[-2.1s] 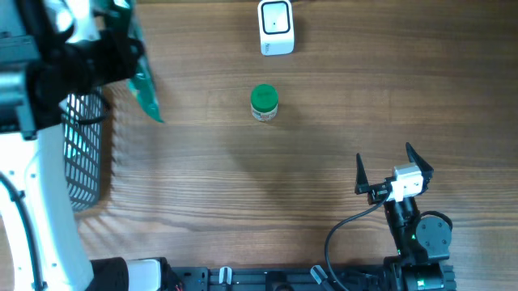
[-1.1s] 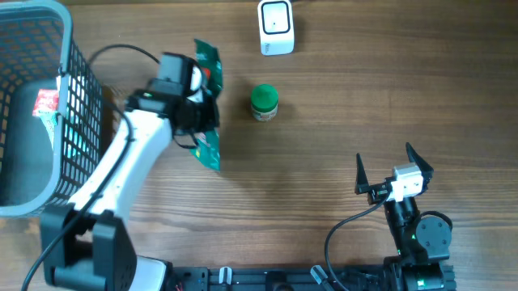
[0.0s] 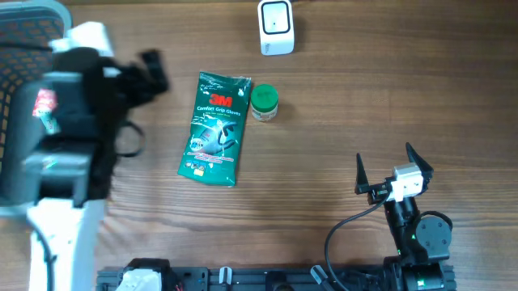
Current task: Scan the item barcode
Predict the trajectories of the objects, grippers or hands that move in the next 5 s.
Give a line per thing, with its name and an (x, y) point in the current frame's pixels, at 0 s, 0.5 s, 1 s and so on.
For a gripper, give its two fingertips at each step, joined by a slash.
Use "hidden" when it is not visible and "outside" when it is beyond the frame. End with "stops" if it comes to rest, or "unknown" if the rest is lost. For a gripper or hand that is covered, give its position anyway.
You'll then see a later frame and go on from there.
teal wipes packet: (64, 133) (64, 133) (64, 133) (64, 133) (64, 133) (72, 110) (92, 51) (238, 83) (310, 130) (304, 139) (304, 139)
robot's left gripper: (99, 70)/(147, 51) outside (26, 129)/(46, 93) (62, 131)/(76, 117) (64, 135)/(74, 126) (43, 110)/(43, 110) (43, 37)/(43, 37) (275, 89)/(275, 89) (305, 130)/(305, 130) (292, 116)/(320, 142) (230, 53)/(275, 81)

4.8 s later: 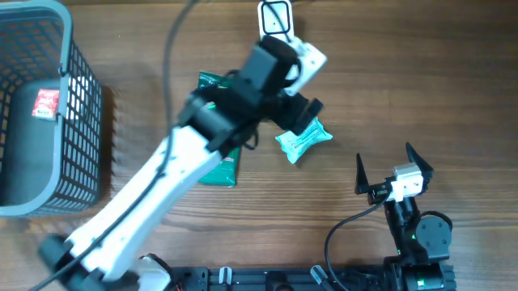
white pouch: (77, 95) hidden (77, 95) (77, 95) (77, 95) (77, 94) (73, 90) (55, 66) (32, 39) (47, 33) (154, 50)
robot's left gripper: (281, 72)/(318, 105) (131, 33)/(188, 41) outside/(37, 35) (4, 101)/(31, 62) (43, 120)/(56, 83) (68, 120)/(79, 88) (78, 111)/(79, 109) (58, 90)/(58, 90) (11, 59)/(11, 59) (4, 54)/(4, 54) (124, 52)/(124, 52)

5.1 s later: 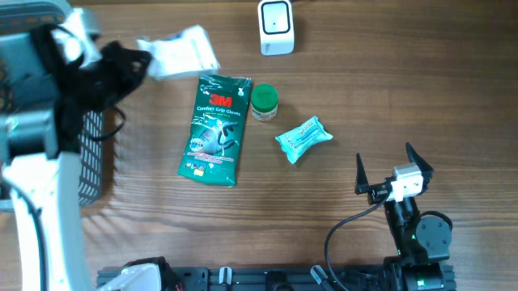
white pouch: (180, 54) (212, 98) (244, 141) (257, 158) stops
small red packet: hidden hidden (49, 99) (49, 99) (49, 99) (49, 99) (49, 99) (49, 99) (49, 99) (41, 83) (67, 42)
robot's left gripper: (152, 58)/(152, 58) (231, 115)/(231, 115) (224, 148)/(249, 148) (187, 107)/(228, 109) (46, 77)/(94, 50) outside/(7, 36) outside/(21, 73) (18, 106)/(57, 94) (47, 99)/(72, 98) (27, 86)/(41, 82) (103, 42)/(115, 40)

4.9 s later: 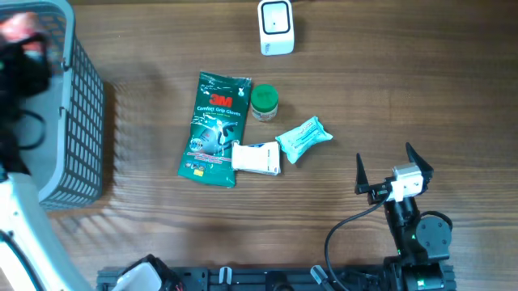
small red packet: (23, 32) (242, 79) (332, 107) (333, 114) stops
robot's left gripper: (43, 43)/(56, 39) (296, 71)/(306, 77) (319, 108)/(346, 127) (289, 58)/(328, 83) (147, 3)/(217, 13) outside/(24, 103) outside outside outside/(63, 238) (28, 201)/(104, 191) (83, 163)/(140, 156)
robot's right gripper: (359, 154)/(405, 144) (359, 154)/(404, 144) (359, 154)/(404, 144) (359, 154)/(404, 144) (359, 154)/(404, 144) (359, 154)/(404, 144) (359, 154)/(404, 144) (359, 154)/(404, 144) (359, 154)/(404, 144) (357, 154)/(403, 142) (352, 149)/(391, 128)

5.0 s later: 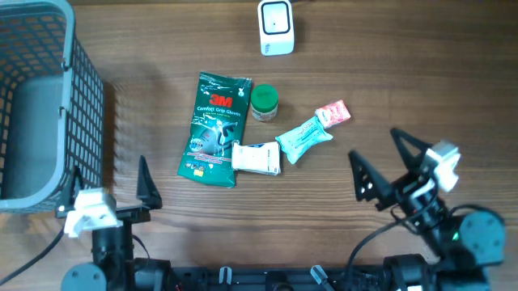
robot's left gripper: (83, 163)/(140, 156) (110, 167)/(159, 160) (128, 170)/(171, 163) stops
robot's right gripper: (352, 149)/(391, 128) (320, 117)/(346, 112) (299, 122)/(334, 127) (308, 129)/(344, 140) (308, 128)/(345, 139) (314, 138)/(353, 152) (304, 117)/(345, 135) (276, 89)/(314, 103) (256, 71)/(292, 87) (248, 82)/(280, 98) (256, 103)/(280, 107)

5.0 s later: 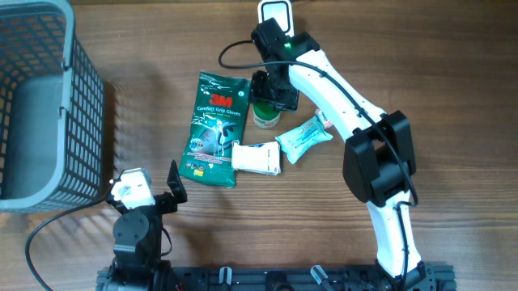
green-lidded jar: (266, 110) (270, 108) (274, 107) (274, 107) (274, 107) (276, 116) (273, 126) (281, 140) (283, 146) (280, 127) hidden
robot's right gripper: (256, 103)/(280, 107) (259, 110)/(292, 94) (252, 87)/(291, 101) (262, 89)/(292, 113) (258, 102)/(282, 125) (263, 116)/(284, 129) (253, 123)/(277, 133) (263, 141)/(287, 151) (261, 146)/(288, 154) (265, 137)/(291, 143) (275, 18)/(303, 23)

